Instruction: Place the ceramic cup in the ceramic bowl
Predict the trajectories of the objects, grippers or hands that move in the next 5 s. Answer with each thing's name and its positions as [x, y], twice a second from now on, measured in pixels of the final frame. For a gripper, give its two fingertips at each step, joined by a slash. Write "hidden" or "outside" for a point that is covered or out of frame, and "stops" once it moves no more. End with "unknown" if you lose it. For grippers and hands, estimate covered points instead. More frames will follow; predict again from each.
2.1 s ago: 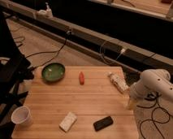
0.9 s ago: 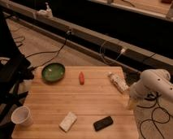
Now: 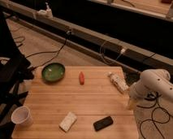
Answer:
robot's right gripper: [128, 109]/[126, 93] [121, 106]/[116, 90] [107, 108]/[99, 92] [87, 115]/[76, 100] [86, 116]/[74, 101] [89, 115]/[81, 98] [82, 110]/[73, 95] [70, 108]/[59, 95] [58, 109]/[44, 98] [47, 114]/[30, 106] [48, 114]/[31, 106]

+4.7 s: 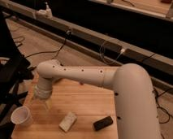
translucent white cup: [22, 116] [22, 116] [22, 116] [22, 116] [22, 116] [22, 116] [23, 115] [22, 111] [26, 100] [28, 93] [30, 87]
robot's right gripper: [48, 114]/[31, 106] [49, 113]/[33, 105] [47, 114]/[30, 105] [43, 116]/[24, 109] [36, 121]/[16, 116] [36, 122]/[17, 117] [31, 121]/[25, 119] [29, 116]/[28, 115] [34, 104]/[33, 103] [39, 91]/[38, 90] [39, 91]/[38, 90]

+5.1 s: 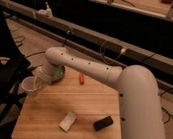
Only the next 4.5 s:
translucent white cup: [31, 86] [36, 77] [45, 67] [48, 63] [50, 62] [56, 61] [56, 62] [56, 64] [57, 66] [56, 67]
robot's right gripper: [39, 91]/[38, 90] [44, 82]/[43, 81] [52, 72]/[51, 71] [54, 67]/[54, 66] [55, 67]/[54, 66] [62, 66]/[61, 65] [62, 66]/[61, 66] [63, 70]/[59, 65] [67, 75]/[58, 64] [66, 74]/[56, 62]

